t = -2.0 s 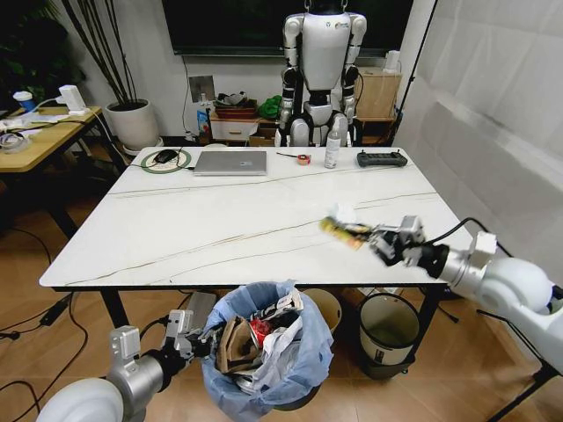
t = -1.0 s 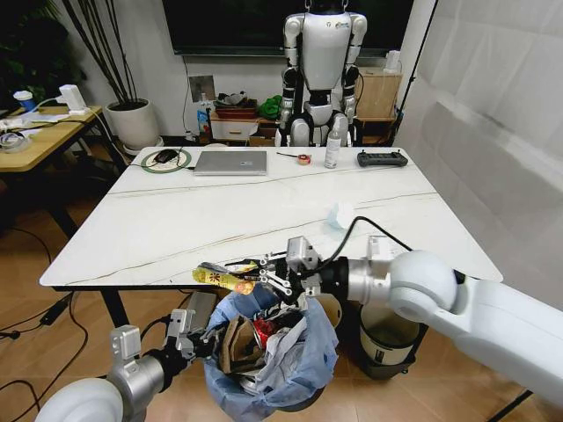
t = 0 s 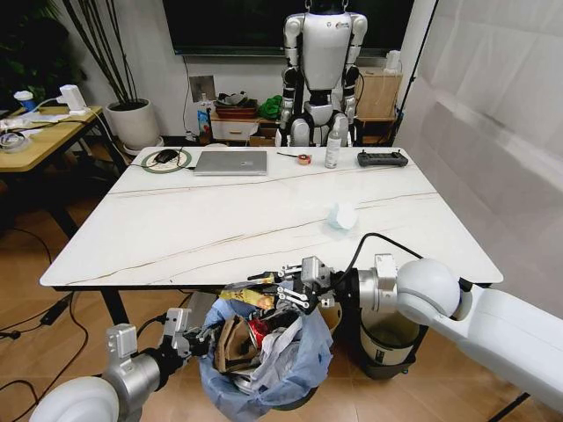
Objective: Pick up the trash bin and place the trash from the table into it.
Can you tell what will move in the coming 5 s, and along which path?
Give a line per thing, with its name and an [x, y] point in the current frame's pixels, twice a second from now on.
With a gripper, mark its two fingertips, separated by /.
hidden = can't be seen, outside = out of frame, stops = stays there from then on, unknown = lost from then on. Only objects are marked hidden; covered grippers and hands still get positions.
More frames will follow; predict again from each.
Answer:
yellow snack wrapper: [248, 295] [259, 303] [255, 304] [247, 307] stops
light blue face mask: [342, 216] [342, 216] [342, 216] [342, 216] [342, 216] [342, 216] [342, 216] [341, 216] [330, 210] [285, 196] [253, 251]
robot's right gripper: [254, 283]/[254, 288] [265, 282]/[262, 296] [294, 210]/[278, 241] [332, 187]/[306, 203] [351, 203]/[326, 216] [351, 211]/[326, 222] [349, 217]/[333, 225] [341, 221]/[338, 222] [338, 212]/[338, 212] [285, 205]/[285, 205] [275, 281]/[275, 282]

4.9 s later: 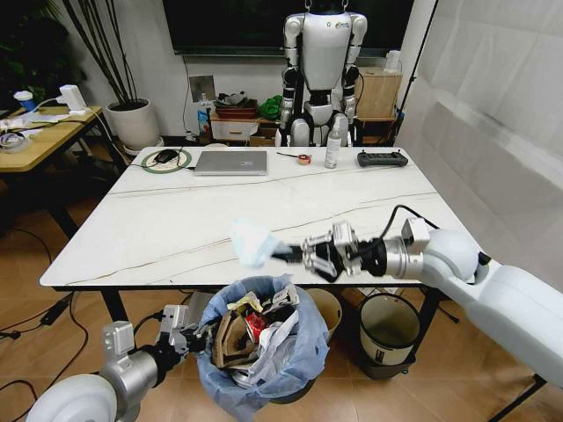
trash bin with blue liner: [262, 345] [263, 346] [264, 346] [266, 347] [265, 346] [264, 345] [263, 345] [262, 345] [262, 347] [259, 351] [254, 353]
yellow snack wrapper: [245, 303] [245, 304] [246, 305] [247, 306] [246, 305] [245, 305] [244, 305] [244, 305] [244, 307] [243, 312] [238, 315]
light blue face mask: [253, 244] [250, 281] [247, 318] [244, 355] [243, 355] [242, 355] [242, 356] [241, 356] [242, 359] [241, 365] [237, 367]
robot's left gripper: [221, 318]/[221, 318] [224, 319]/[224, 319] [224, 318]/[224, 318] [223, 320]/[224, 320] [222, 320]/[222, 320] [222, 319]/[222, 319] [220, 320]/[221, 320] [220, 319]/[221, 319] [221, 322]/[221, 322] [219, 327]/[219, 327] [208, 323]/[208, 323]
robot's right gripper: [274, 264]/[274, 264] [257, 313]/[257, 313] [262, 302]/[261, 316] [281, 236]/[268, 271] [320, 191]/[297, 216] [381, 182]/[354, 193] [421, 194]/[390, 202] [484, 234]/[443, 237] [494, 255]/[450, 258] [492, 271]/[448, 273] [491, 270]/[447, 272]

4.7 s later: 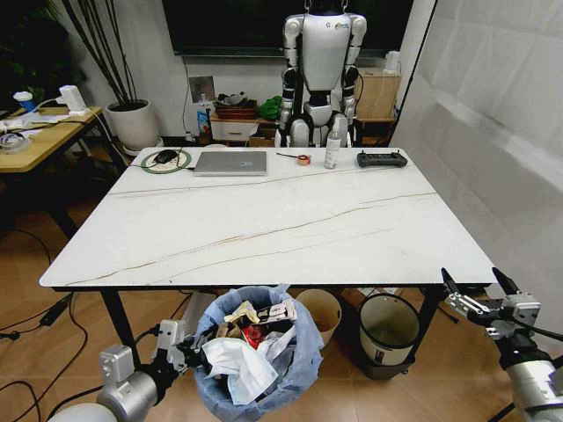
trash bin with blue liner: [258, 353] [251, 354] [245, 355] [244, 357] [243, 357] [243, 356] [242, 359] [236, 361] stops
yellow snack wrapper: [242, 314] [236, 315] [230, 317] [229, 322] [228, 322] [227, 321] [226, 325] [220, 331] stops
light blue face mask: [240, 367] [235, 367] [231, 368] [230, 372] [230, 372] [230, 370] [229, 373] [223, 375] stops
robot's left gripper: [213, 324]/[213, 324] [208, 324]/[208, 324] [204, 332]/[204, 332] [202, 337]/[202, 337] [202, 338]/[202, 338] [201, 336]/[201, 336] [201, 343]/[201, 343] [195, 348]/[195, 348] stops

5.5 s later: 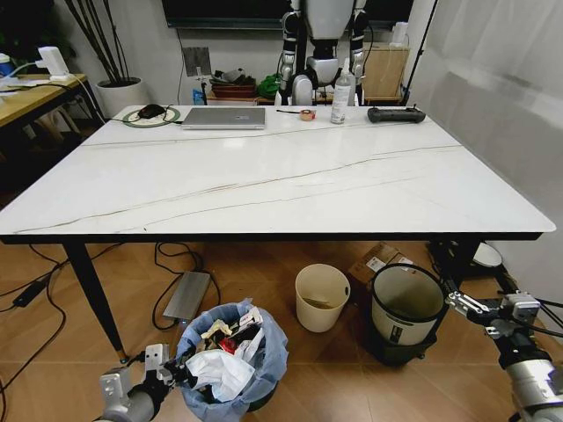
trash bin with blue liner: [232, 360] [232, 361] [231, 361] [230, 361] [229, 361] [228, 361] [227, 362] [226, 363] [224, 362] [218, 361] [212, 363]
yellow snack wrapper: [216, 330] [216, 331] [215, 331] [215, 330] [214, 331] [213, 331] [212, 331] [211, 332] [209, 330] [204, 329] [198, 333]
light blue face mask: [220, 374] [220, 375] [218, 374] [218, 372] [217, 373] [217, 373] [216, 373] [214, 373] [213, 372] [208, 368] [203, 369]
robot's left gripper: [192, 348]/[192, 348] [192, 349]/[192, 349] [190, 349]/[191, 349] [190, 348]/[190, 348] [189, 349]/[190, 349] [189, 350]/[189, 350] [188, 350]/[188, 350] [186, 351]/[186, 351] [185, 348]/[185, 348] [180, 347]/[181, 347] [174, 354]/[174, 354]

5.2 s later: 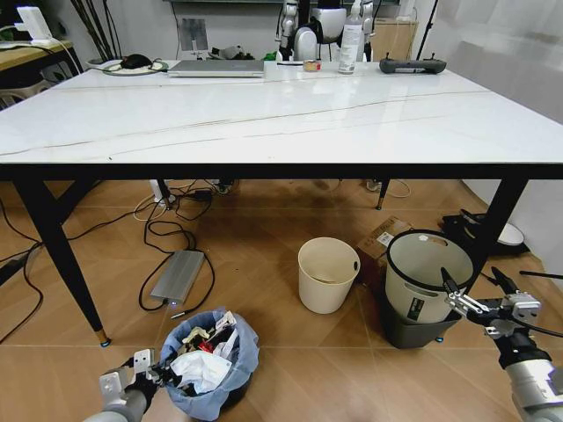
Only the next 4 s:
robot's left gripper: [173, 355]/[173, 355] [173, 356]/[173, 356] [172, 357]/[172, 357] [169, 354]/[179, 351] [158, 353]/[184, 346] [157, 347]/[188, 342] [156, 307]/[191, 310] [159, 283]/[196, 290] [159, 283]/[196, 290]

